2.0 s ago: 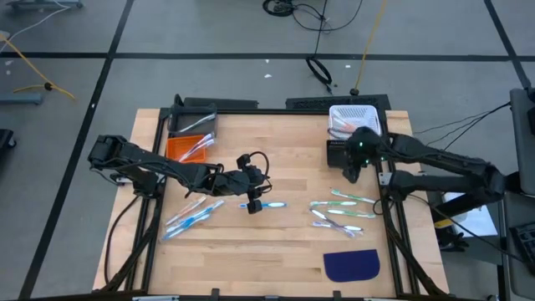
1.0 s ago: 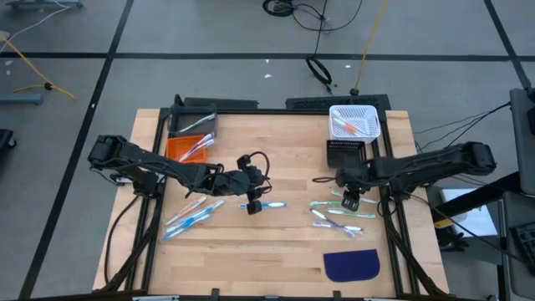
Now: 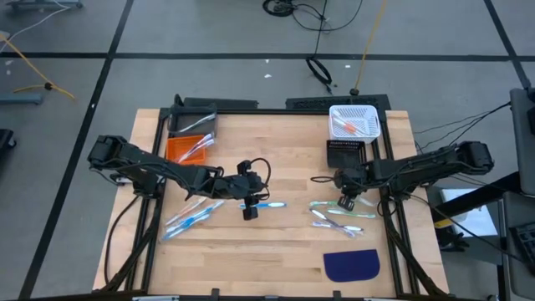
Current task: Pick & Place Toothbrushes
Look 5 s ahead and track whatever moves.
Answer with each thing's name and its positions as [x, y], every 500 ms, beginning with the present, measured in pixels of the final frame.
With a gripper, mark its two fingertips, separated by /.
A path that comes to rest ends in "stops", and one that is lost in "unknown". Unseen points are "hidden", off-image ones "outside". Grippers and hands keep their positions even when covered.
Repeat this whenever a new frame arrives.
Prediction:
green toothbrush: [353, 195] [325, 185] [305, 171] [298, 166] [298, 164] [297, 165] [297, 166] [297, 168] [287, 162] [256, 141] [223, 116]
robot's left gripper: [268, 186]/[269, 194] [269, 186]/[270, 193] [277, 183]/[278, 191] [282, 173]/[284, 181] [288, 166]/[291, 174] [296, 166]/[298, 173] [301, 171]/[303, 178] [302, 174]/[302, 175] [292, 167]/[293, 169] [253, 139]/[254, 140] [221, 118]/[222, 119]
robot's right gripper: [342, 192]/[342, 192] [317, 183]/[317, 183] [303, 171]/[303, 170] [297, 164]/[297, 164] [298, 162]/[298, 162] [298, 164]/[298, 164] [297, 165]/[297, 165] [297, 165]/[297, 165] [296, 171]/[296, 165] [295, 175]/[296, 165] [295, 175]/[296, 166]

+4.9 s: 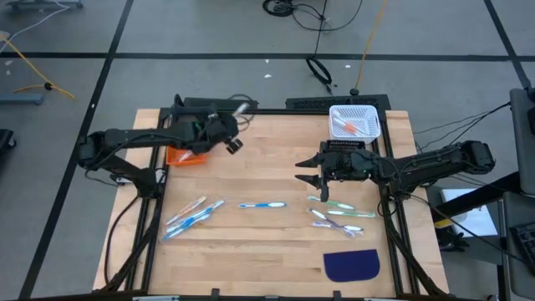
green toothbrush: [229, 118] [205, 112] [196, 115] stops
robot's left gripper: [228, 122]/[229, 123] [203, 115]/[204, 116] [188, 113]/[189, 114] [186, 115]/[189, 117] [184, 116]/[189, 119] [184, 115]/[191, 120] [198, 122]/[205, 128] [227, 166]/[229, 174] [242, 197]/[242, 206] [243, 204]/[244, 213] [244, 203]/[245, 208]

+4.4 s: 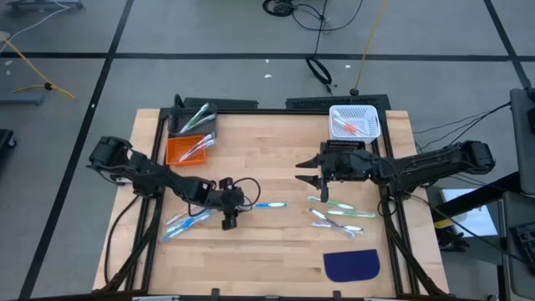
blue toothbrush: [262, 205] [269, 200] [276, 194] [283, 189] [286, 184] [289, 179] [292, 175] [309, 164] [326, 153] [333, 152] [338, 152]
robot's left gripper: [242, 203]/[243, 212] [244, 203]/[245, 210] [247, 202]/[247, 203] [264, 192]/[264, 192] [271, 178]/[271, 178] [269, 177]/[269, 178] [268, 171]/[269, 174] [264, 163]/[265, 171] stops
robot's right gripper: [296, 176]/[296, 167] [296, 176]/[296, 167] [296, 176]/[296, 167] [296, 179]/[297, 170] [298, 182]/[298, 173] [298, 179]/[298, 176] [299, 177]/[299, 176] [311, 166]/[311, 165] [334, 156]/[334, 155] [348, 154]/[349, 154] [349, 155]/[350, 155]

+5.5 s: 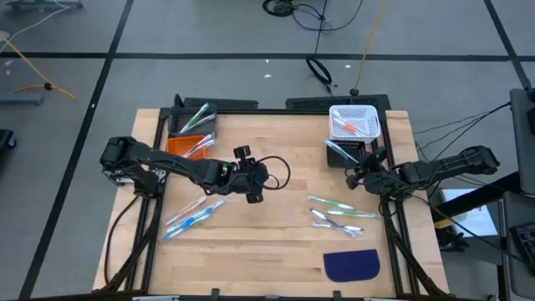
green toothbrush: [331, 202] [331, 202] [331, 202] [331, 202] [331, 201] [330, 200] [326, 196] [320, 186] [313, 176] [308, 173] [305, 174]
robot's left gripper: [263, 163]/[265, 171] [263, 163]/[265, 171] [263, 163]/[265, 171] [263, 163]/[265, 171] [263, 163]/[265, 171] [262, 163]/[265, 171] [263, 163]/[265, 171] [275, 161]/[279, 169] [295, 162]/[298, 172] [298, 164]/[301, 174] [301, 169]/[301, 169]
robot's right gripper: [349, 158]/[350, 157] [349, 159]/[354, 154] [336, 174]/[339, 168] [333, 203]/[334, 199] [335, 205]/[336, 201] [336, 203]/[337, 201] [328, 199]/[329, 198] [314, 179]/[314, 179] [309, 175]/[309, 174] [304, 173]/[304, 172] [303, 175]/[303, 174]

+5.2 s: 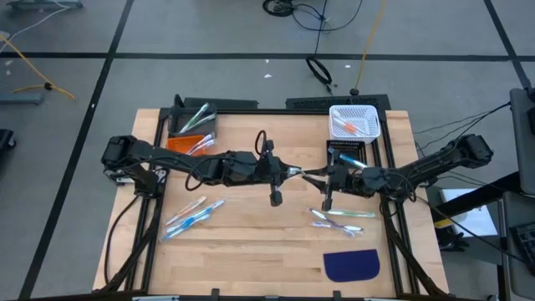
green toothbrush: [304, 174] [261, 156] [226, 139] hidden [196, 123] [196, 125] [196, 125] hidden hidden [196, 125] [196, 125]
robot's left gripper: [301, 169]/[301, 169] [268, 152]/[268, 152] [224, 126]/[224, 126] [204, 112]/[204, 112] [194, 115]/[194, 115] [189, 120]/[190, 121] [187, 117]/[194, 122] [194, 124]/[200, 130] [210, 157]/[214, 164] [202, 187]/[206, 195] [189, 197]/[195, 203]

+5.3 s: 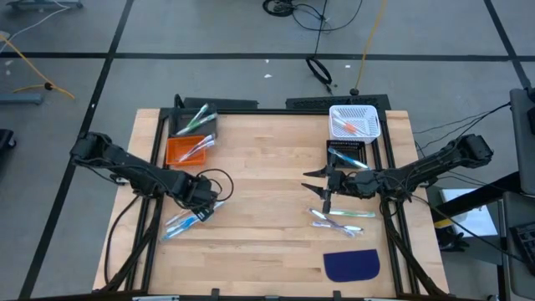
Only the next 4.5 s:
orange and white toothbrush: [186, 211] [189, 212] [197, 208] [226, 185] [267, 170] [283, 168] [290, 166] [298, 158] [314, 143] [336, 122]
robot's left gripper: [193, 200]/[198, 206] [192, 203]/[196, 206] [205, 201]/[205, 201] [236, 184]/[236, 184] [271, 167]/[271, 167] [287, 167]/[287, 167] [293, 167]/[293, 167] [292, 164]/[293, 167] [290, 166]/[292, 174] [289, 179]/[290, 187]
robot's right gripper: [302, 183]/[303, 175] [302, 183]/[303, 175] [302, 183]/[303, 175] [302, 183]/[303, 175] [298, 184]/[299, 176] [291, 174]/[293, 166] [289, 171]/[289, 168] [289, 169]/[290, 168] [314, 146]/[315, 145] [337, 124]/[339, 123]

